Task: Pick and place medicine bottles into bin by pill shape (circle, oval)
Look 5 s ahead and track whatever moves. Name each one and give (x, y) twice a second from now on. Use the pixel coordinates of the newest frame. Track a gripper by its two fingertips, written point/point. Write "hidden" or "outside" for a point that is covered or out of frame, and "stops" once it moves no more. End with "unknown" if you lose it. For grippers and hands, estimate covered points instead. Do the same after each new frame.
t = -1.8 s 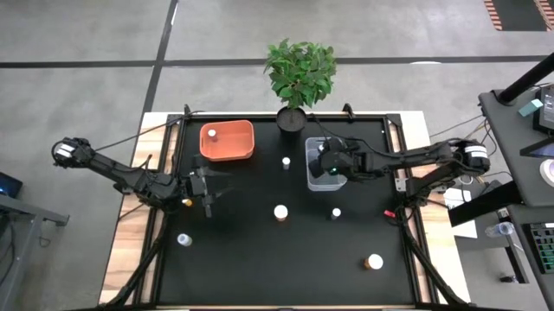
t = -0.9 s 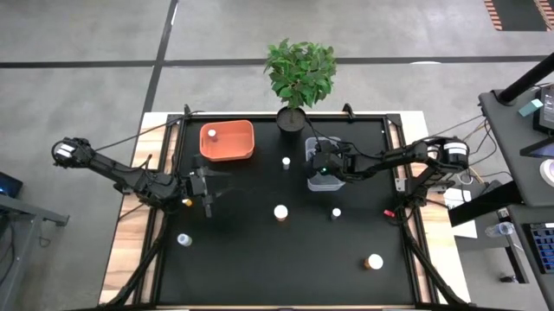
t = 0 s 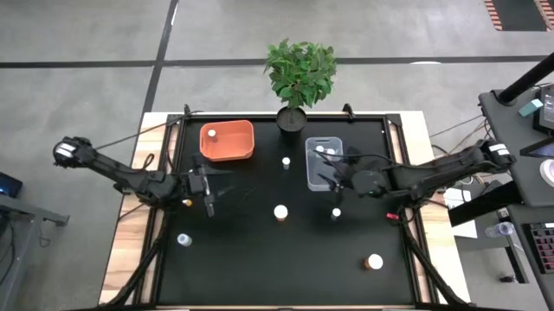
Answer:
left gripper: (235, 172)/(236, 186) (249, 179)/(251, 193) (241, 188)/(240, 200) (212, 204)/(203, 214) (198, 224)/(186, 232) (195, 234)/(181, 242) (193, 237)/(180, 244) (191, 237)/(181, 244) (190, 237)/(182, 243) (192, 234)/(183, 240) (204, 211)/(197, 218)
right gripper: (322, 162)/(317, 174) (328, 164)/(325, 178) (337, 157)/(333, 172) stops

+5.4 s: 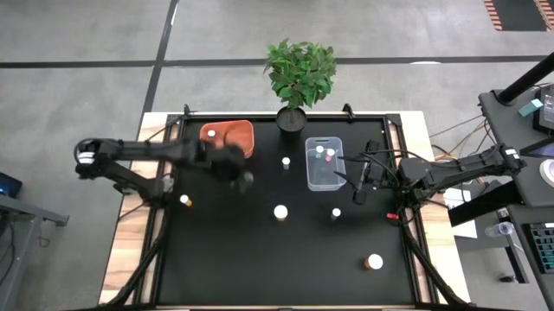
left gripper: (230, 162)/(228, 169) (229, 129)/(232, 136) (232, 131)/(236, 138) (232, 132)/(237, 139) (232, 132)/(237, 139) (231, 130)/(239, 141) (230, 127)/(239, 138) (234, 132)/(238, 144) (241, 181)/(240, 194) (241, 206)/(238, 219) (241, 204)/(238, 217)
right gripper: (338, 156)/(333, 171) (338, 156)/(333, 171) (338, 156)/(333, 171) (338, 156)/(333, 171) (338, 156)/(333, 171) (338, 156)/(333, 171) (338, 156)/(333, 171) (338, 156)/(333, 171) (336, 159)/(332, 174) (325, 175)/(323, 187) (325, 190)/(325, 204)

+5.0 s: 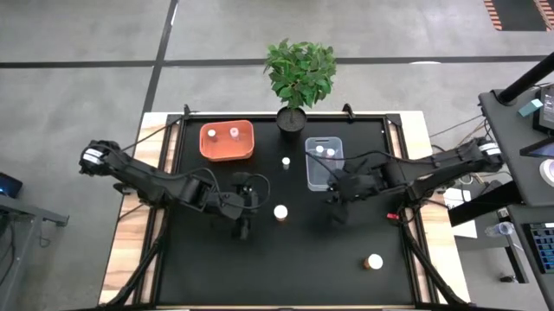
white-capped bottle of dark red pills: (335, 214) hidden hidden hidden hidden hidden hidden (288, 193) (278, 190) (278, 191) (279, 196)
left gripper: (241, 204)/(238, 217) (239, 198)/(236, 211) (237, 193)/(236, 206) (236, 192)/(235, 206) (236, 192)/(235, 206) (238, 191)/(237, 205) (247, 185)/(246, 202) (260, 182)/(261, 197) (276, 183)/(276, 197) (278, 186)/(278, 197) (279, 191)/(278, 202)
right gripper: (325, 190)/(325, 204) (328, 200)/(333, 213) (329, 205)/(335, 218) (331, 209)/(337, 220) (332, 211)/(336, 219) (329, 210)/(334, 218) (314, 202)/(318, 210) (287, 188)/(289, 198) (280, 186)/(280, 195) (281, 186)/(282, 196) (291, 188)/(293, 202)

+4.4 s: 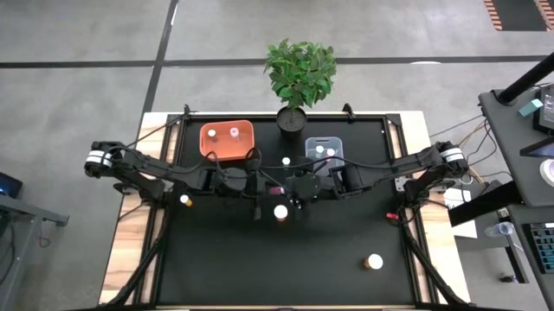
white-capped bottle of dark red pills: (278, 190) (279, 195) (280, 200) (281, 204) (284, 204) (284, 204) (284, 204) (284, 206) (290, 203) (293, 194) (293, 194)
left gripper: (278, 185)/(278, 196) (279, 190)/(278, 201) (280, 195)/(278, 205) (282, 199)/(279, 209) (284, 199)/(281, 209) (284, 200)/(282, 209) (284, 200)/(282, 209) (283, 194)/(280, 216) (274, 189)/(271, 210) (293, 186)/(291, 205) (297, 184)/(295, 203)
right gripper: (280, 186)/(280, 195) (289, 188)/(291, 201) (298, 190)/(301, 206) (303, 192)/(306, 212) (291, 195)/(293, 215) (285, 197)/(286, 215) (284, 198)/(285, 213) (283, 200)/(284, 211) (288, 198)/(290, 208) (291, 189)/(292, 199) (291, 189)/(292, 199)

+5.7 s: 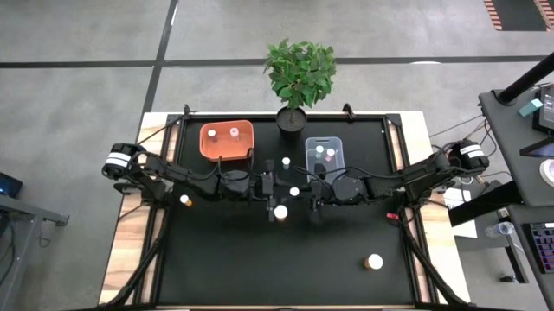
white-capped bottle of dark red pills: (293, 194) (292, 189) (261, 168) (231, 146) (223, 137) (223, 133) (224, 135) (224, 135) (224, 136) (224, 136) hidden
left gripper: (295, 187)/(294, 199) (293, 184)/(293, 194) (261, 162)/(265, 170) (228, 141)/(237, 146) (219, 133)/(229, 138) (218, 131)/(229, 136) (220, 131)/(229, 136) (220, 131)/(229, 136) (220, 132)/(229, 137) (221, 129)/(231, 133) (229, 125)/(239, 130)
right gripper: (291, 188)/(292, 200) (294, 182)/(295, 201) (303, 168)/(301, 185) (312, 154)/(308, 168) (315, 144)/(310, 157) stops

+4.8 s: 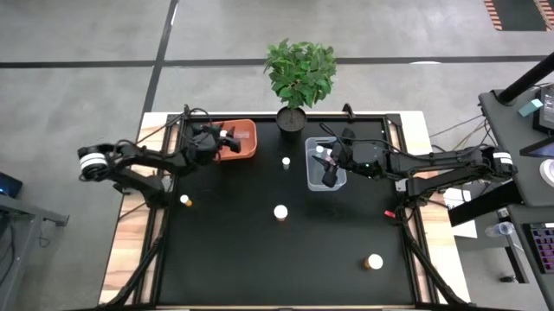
left gripper: (223, 124)/(235, 127) (237, 133)/(245, 140) (252, 168)/(254, 178) (255, 178)/(255, 191) (253, 189)/(251, 201) (253, 192)/(249, 205) (251, 190)/(248, 204) (248, 185)/(245, 202) stops
right gripper: (316, 143)/(311, 155) (316, 146)/(311, 159) (315, 158)/(311, 170) (309, 181)/(309, 197) (311, 191)/(314, 206) (322, 206)/(329, 219) (345, 251)/(357, 262) (356, 260)/(370, 270) (362, 261)/(376, 270) (349, 251)/(361, 262) (325, 236)/(334, 250)

